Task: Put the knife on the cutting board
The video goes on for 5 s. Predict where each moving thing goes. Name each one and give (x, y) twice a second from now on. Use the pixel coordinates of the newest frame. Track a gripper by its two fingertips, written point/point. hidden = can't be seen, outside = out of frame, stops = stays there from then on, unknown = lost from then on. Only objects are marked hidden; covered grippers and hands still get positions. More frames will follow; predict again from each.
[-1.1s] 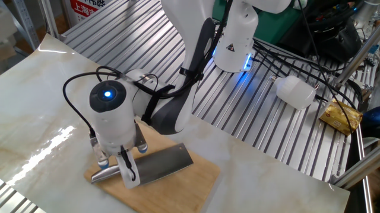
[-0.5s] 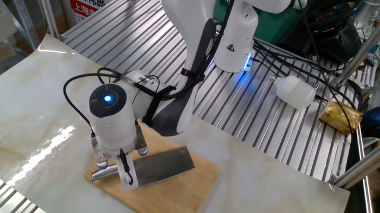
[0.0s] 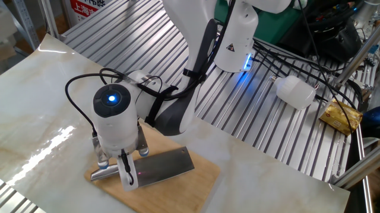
gripper: (124, 165)/(126, 171) (124, 165)/(126, 171) (124, 165)/(126, 171) (124, 165)/(126, 171) (123, 154)/(130, 179) (122, 144)/(135, 167) (125, 130)/(140, 151) (124, 124)/(141, 145) (124, 124)/(141, 145) (124, 124)/(141, 145) (132, 134)/(132, 134)

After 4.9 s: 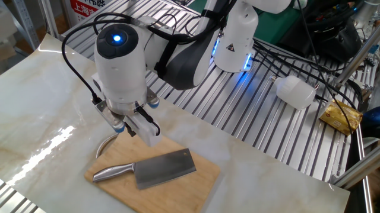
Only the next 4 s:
gripper: (130, 130)/(135, 137) (136, 134)/(136, 134) (136, 134)/(136, 134) (133, 127)/(133, 127) (132, 127)/(132, 127) (137, 128)/(137, 128) (150, 131)/(150, 131) (178, 126)/(178, 126) (178, 121)/(178, 121)

